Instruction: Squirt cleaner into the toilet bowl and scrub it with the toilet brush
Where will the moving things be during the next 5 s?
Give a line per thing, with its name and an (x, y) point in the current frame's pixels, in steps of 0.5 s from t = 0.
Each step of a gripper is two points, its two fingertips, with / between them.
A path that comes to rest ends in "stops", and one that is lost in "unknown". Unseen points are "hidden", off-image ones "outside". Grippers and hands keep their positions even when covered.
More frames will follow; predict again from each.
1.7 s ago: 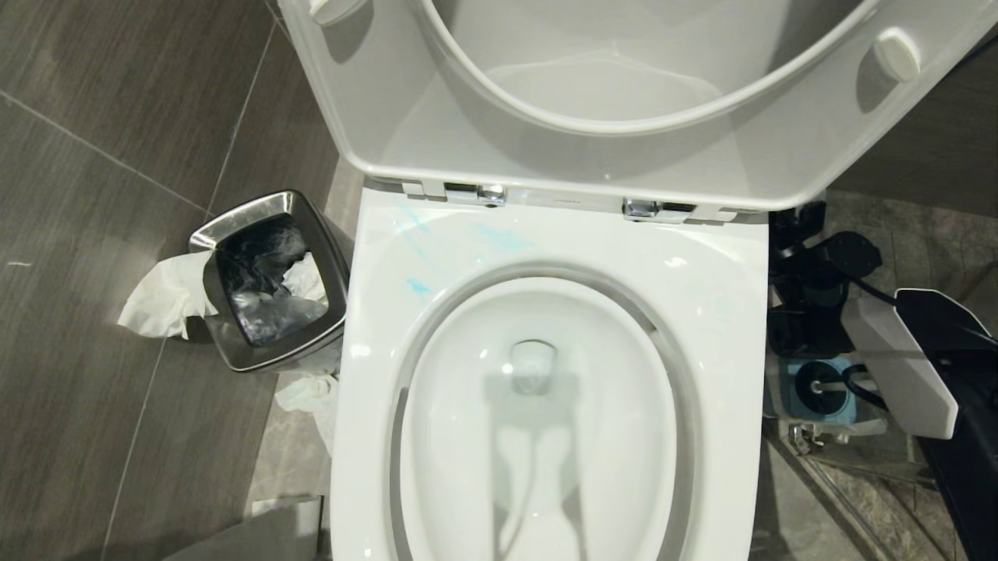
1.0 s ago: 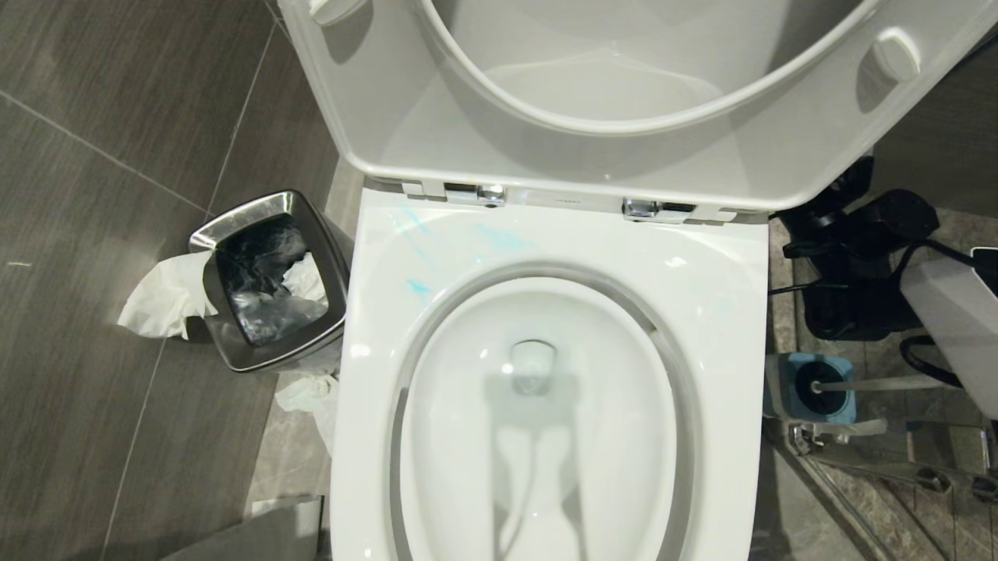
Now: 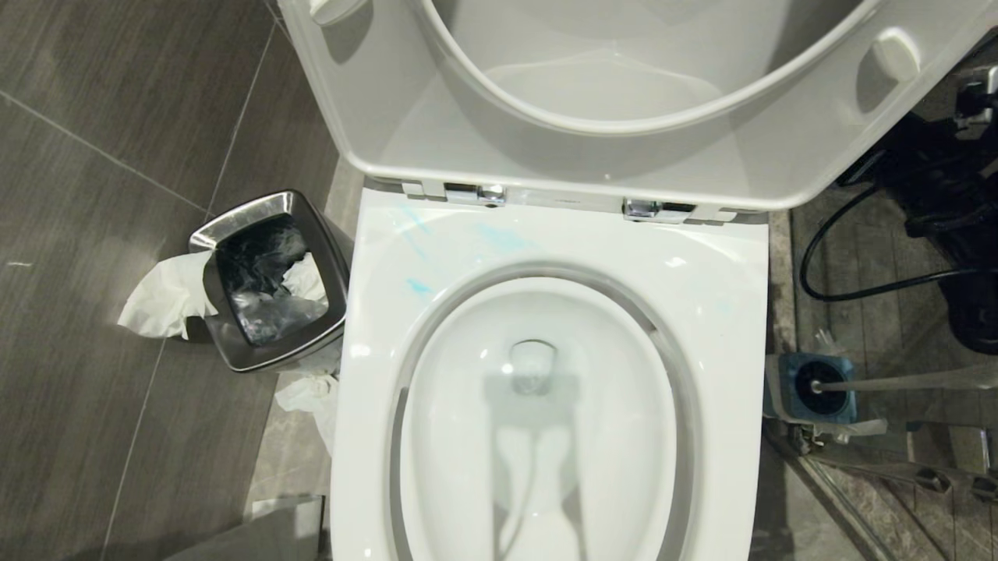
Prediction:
white cleaner bottle with orange cap: (870, 137) (894, 137) (925, 141) (968, 176) (993, 253) (995, 297) (995, 310) (995, 312) (995, 316) (995, 329) (995, 343)
robot's right gripper: (831, 100)/(869, 93) (899, 100)/(945, 96) (966, 91)/outside outside outside outside outside outside outside outside outside

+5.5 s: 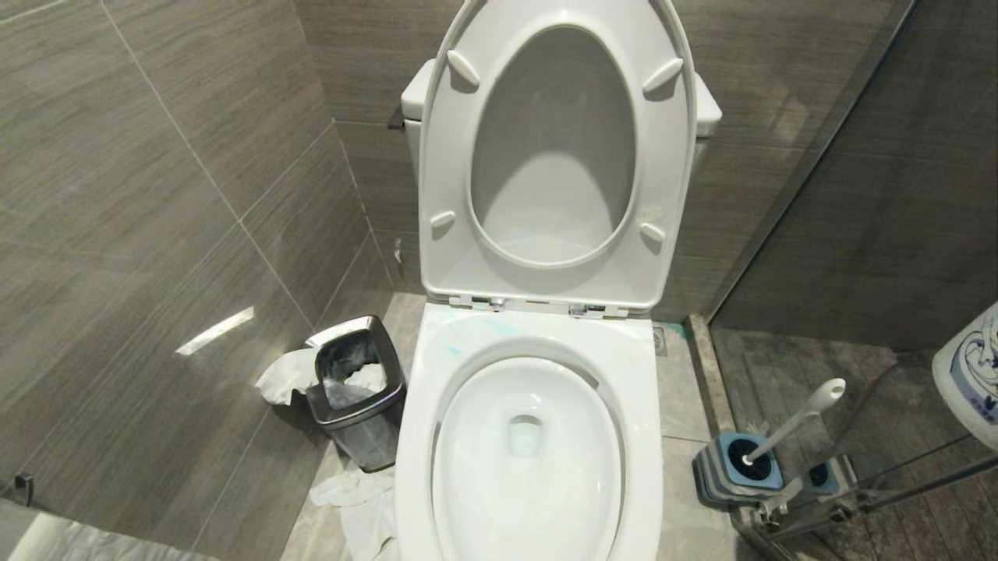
white cleaner bottle with orange cap: (995, 352) (986, 319) (938, 277) (837, 261) (766, 274) (731, 291) (695, 307) (686, 302) (688, 293) (687, 282) (684, 266)
robot's right gripper: outside outside (961, 231)/outside (803, 252)/(859, 238) (716, 277)/(766, 260) (699, 301)/(742, 270) (685, 312)/(713, 273) (676, 299)/(692, 257) (679, 312)/(680, 270) (680, 292)/(673, 250) (673, 283)/(663, 243)

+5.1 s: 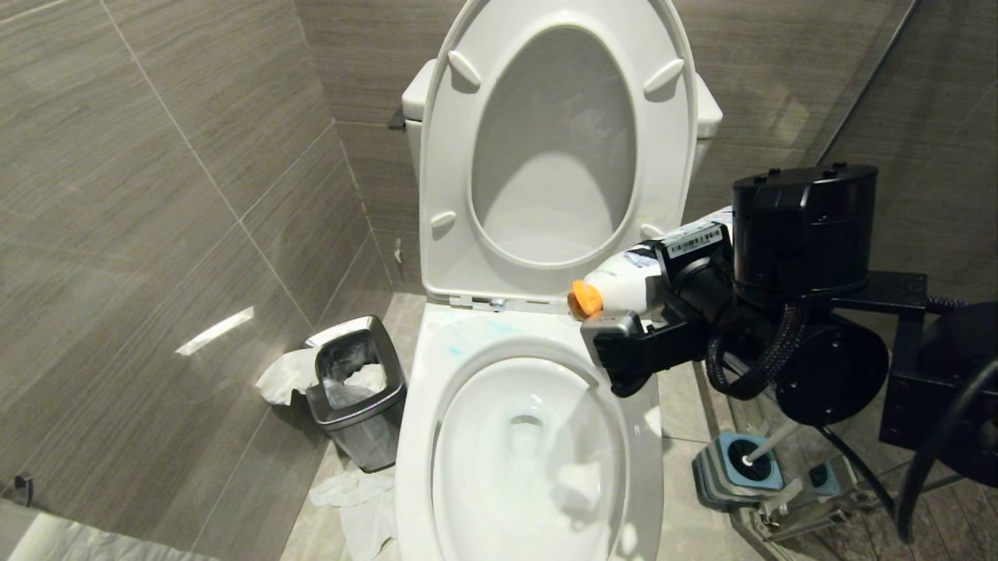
white cleaner bottle with orange cap: (683, 263) (676, 254) (670, 244) (663, 235) (660, 232) (664, 229) (664, 230) (652, 250) (629, 278) (660, 283) (728, 274)
robot's right gripper: (672, 283)/(662, 242) (670, 279)/(656, 240) (669, 263)/(650, 225) (659, 262)/(636, 225) (656, 258)/(636, 221) (659, 256)/(640, 218) (661, 254)/(645, 214) (655, 262)/(653, 218) (634, 287)/(650, 246) (605, 282)/(633, 246) (680, 243)/(719, 227)

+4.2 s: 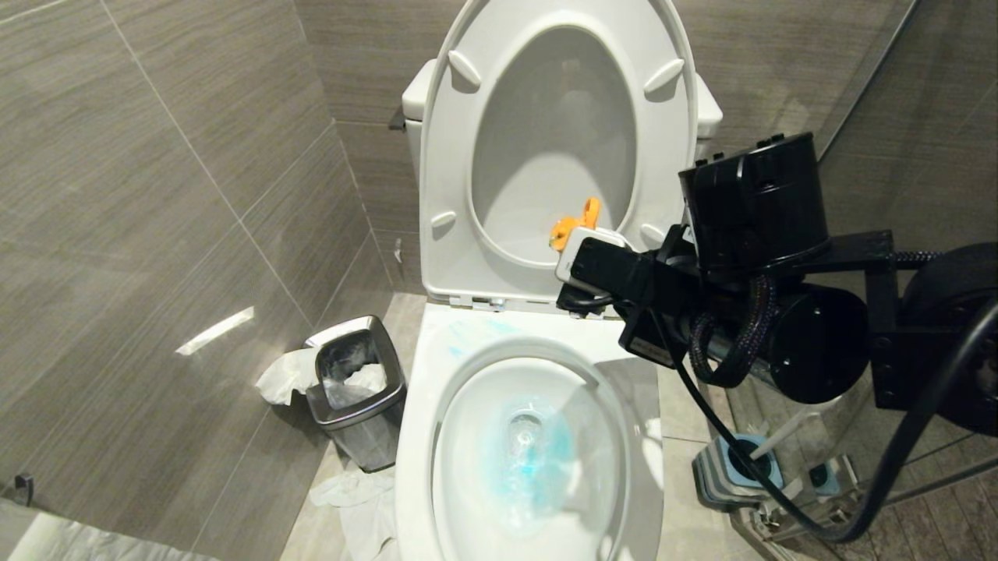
white cleaner bottle with orange cap: (619, 288) (687, 279) (756, 270) (810, 247) (769, 273) (721, 300) (687, 314) (682, 321) (680, 332) stops
robot's right gripper: (624, 296)/(643, 255) (622, 260)/(655, 231) (729, 251)/(770, 241) (798, 235)/(838, 232) (766, 262)/(801, 261) (703, 292)/(730, 290) (670, 302)/(693, 300) (667, 308)/(690, 307) (670, 317)/(692, 316) stops

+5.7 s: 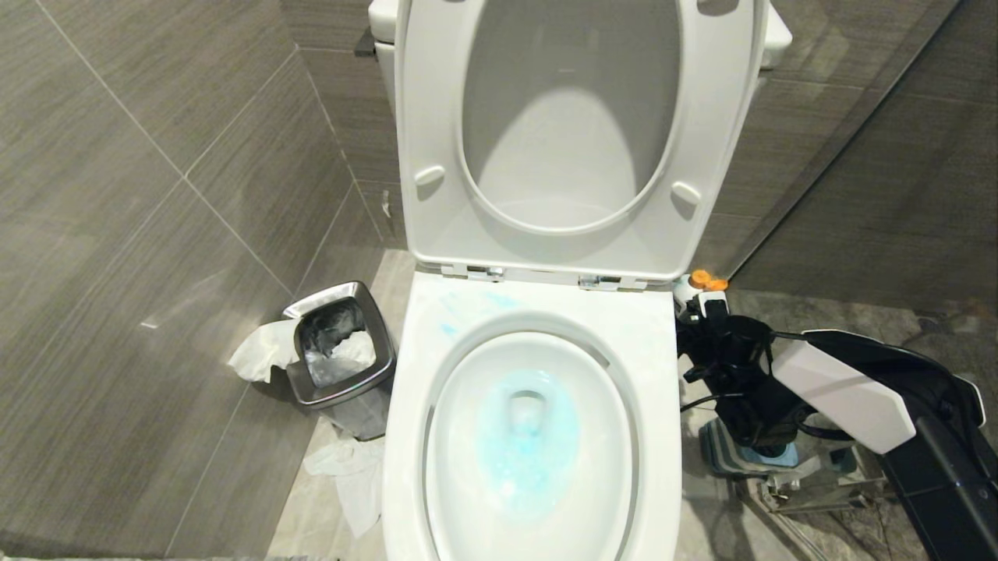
white cleaner bottle with orange cap: (683, 324) (690, 315) (698, 305) stops
robot's right gripper: (668, 310)/(691, 308) (668, 293)/(690, 291) (668, 287)/(690, 285) (669, 279)/(692, 277) (670, 281)/(695, 279) (662, 285)/(705, 282) (668, 307)/(719, 303) (694, 320)/(754, 315) (761, 314)/(776, 313) (843, 302)/(845, 302) (919, 339)/(921, 339)

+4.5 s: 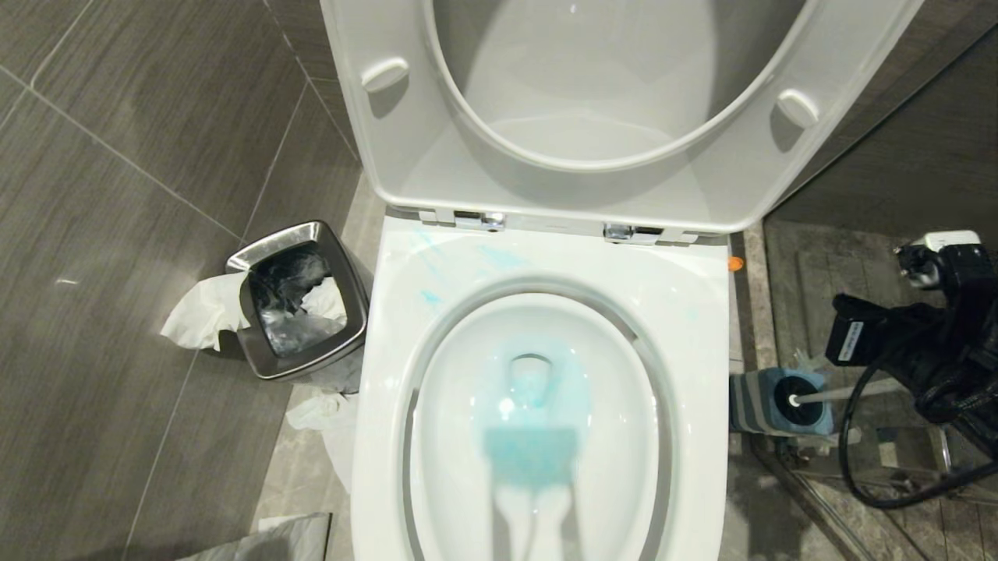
robot's right gripper: (838, 302)/(839, 302) (915, 332)/(916, 331) (960, 433)/(962, 433) (964, 478)/(965, 478) (931, 495)/(933, 495) (917, 473)/(919, 472) (908, 466)/(910, 466) (878, 453)/(907, 452) (857, 419)/(924, 421) (844, 395)/(922, 404) (826, 375)/(904, 383)

